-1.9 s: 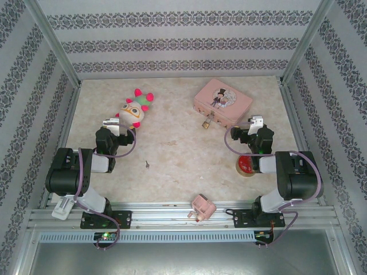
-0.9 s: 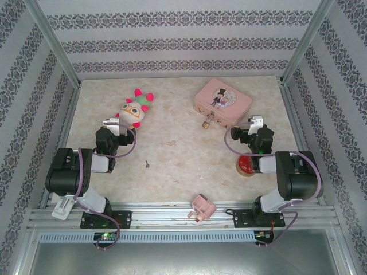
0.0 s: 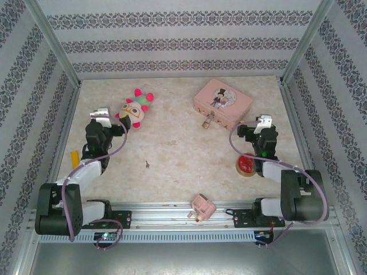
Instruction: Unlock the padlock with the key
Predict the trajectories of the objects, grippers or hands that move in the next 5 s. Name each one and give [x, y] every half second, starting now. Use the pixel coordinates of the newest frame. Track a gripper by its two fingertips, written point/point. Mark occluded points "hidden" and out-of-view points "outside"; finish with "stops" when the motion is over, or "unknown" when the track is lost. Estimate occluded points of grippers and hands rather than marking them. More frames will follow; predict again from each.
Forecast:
pink box with cartoon lid: [222, 104] [222, 104] [222, 104] [222, 104] [222, 104] [212, 106] [191, 112] [184, 120] [183, 126] [185, 128] [185, 128]
brass padlock: [206, 124] [206, 124] [206, 124] [206, 124] [206, 124] [202, 128] [195, 136] [194, 141] [193, 146] [192, 150] [192, 151]
robot's left gripper: [104, 116]/[125, 115] [140, 93]/[157, 90] [178, 86]/[194, 84] [193, 85]/[208, 83] [195, 95]/[206, 93] [192, 99]/[197, 99] [164, 117]/[169, 116] [159, 129]/[170, 127] [157, 133]/[172, 131] [158, 133]/[172, 132] [141, 132]/[162, 129]
robot's right gripper: [244, 122]/[264, 124] [251, 113]/[269, 122] [246, 110]/[262, 121] [242, 111]/[258, 122] [239, 109]/[249, 117] [233, 106]/[240, 110] [205, 109]/[211, 111] [199, 114]/[208, 116] [197, 120]/[207, 122] [200, 126]/[211, 129] [202, 130]/[218, 131]

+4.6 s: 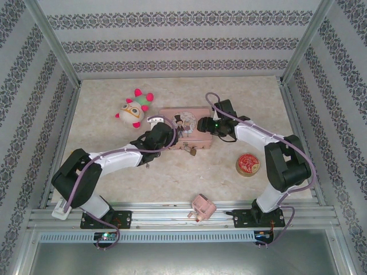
small metal key: [147, 164] [147, 164] [147, 164] [147, 164] hidden hidden hidden hidden hidden hidden [166, 140]
robot's left gripper: [157, 133]/[173, 132] [136, 134]/[157, 130] [107, 138]/[126, 129] [100, 146]/[117, 134] [94, 155]/[111, 141] [91, 159]/[106, 144] [91, 160]/[106, 145] [91, 160]/[106, 145] [91, 160]/[106, 145] [95, 156]/[111, 142] [115, 134]/[130, 127]
robot's right gripper: [200, 127]/[211, 130] [201, 132]/[217, 133] [178, 146]/[193, 142] [155, 161]/[164, 157] [147, 166]/[152, 163] [145, 168]/[149, 165] [145, 169]/[149, 165] [147, 169]/[150, 166] [152, 166]/[152, 166] [161, 150]/[161, 150] [168, 145]/[168, 145]

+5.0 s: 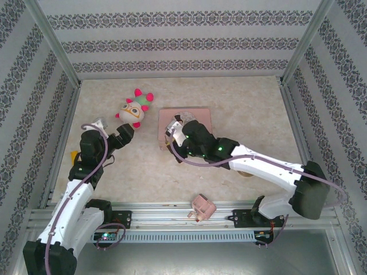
small metal key: [166, 140] [171, 137] [173, 137] [174, 137] [174, 136] [174, 136] [180, 130] [181, 128] stops
robot's left gripper: [115, 134]/[130, 126] [148, 117]/[156, 116] [168, 131]/[173, 133] [172, 137]/[175, 139] [176, 137]/[176, 137] [174, 134]/[175, 134] [178, 127]/[178, 127] stops
robot's right gripper: [168, 145]/[168, 145] [173, 142]/[173, 142] [177, 144]/[177, 144] [177, 144]/[177, 144] [176, 144]/[177, 144] [178, 146]/[181, 142] [187, 133]/[192, 129] [181, 131]/[183, 128] [181, 131]/[183, 128] [179, 131]/[180, 128] [178, 130]/[179, 128]

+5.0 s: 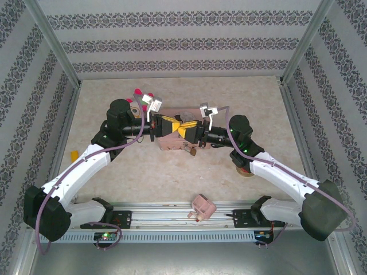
small metal key: [181, 126] [181, 126] [181, 125] [181, 126] [185, 129] [199, 137] [210, 147] [218, 147] [224, 145] stops
robot's left gripper: [180, 125]/[180, 125] [180, 124]/[180, 124] [180, 123]/[180, 123] [180, 124]/[180, 124] [173, 115]/[180, 123] [166, 121]/[182, 124] [167, 153]/[184, 152] [179, 151]/[192, 151] [186, 144]/[199, 145] [182, 148]/[192, 149] [181, 149]/[192, 150]
robot's right gripper: [178, 130]/[179, 128] [177, 131]/[178, 128] [178, 130]/[179, 130] [181, 130]/[181, 130] [185, 129]/[185, 129] [201, 138]/[201, 138] [213, 152]/[213, 152] [216, 156]/[216, 156] [226, 150]/[226, 150] stops

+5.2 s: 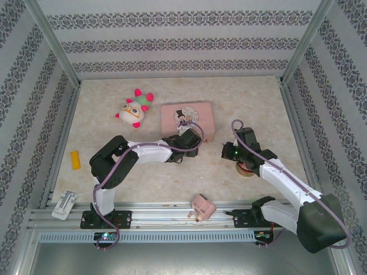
small metal key: [224, 145] [223, 146] [223, 145] [222, 145] [218, 148] [213, 152] [209, 155] [208, 155] [207, 155] stops
robot's left gripper: [183, 146]/[193, 147] [182, 146]/[191, 147] [182, 146]/[190, 148] [183, 148]/[189, 149] [187, 149]/[193, 150] [194, 151]/[199, 150] [197, 148]/[201, 147] [199, 146]/[204, 144] stops
robot's right gripper: [225, 150]/[225, 150] [224, 151]/[224, 151] [223, 150]/[223, 150] [223, 150]/[223, 150] [222, 153]/[222, 153] [214, 161]/[214, 161] [210, 159]/[210, 159] [210, 159]/[210, 159] [204, 159]/[204, 159] [205, 157]/[205, 157] [205, 156]/[205, 156]

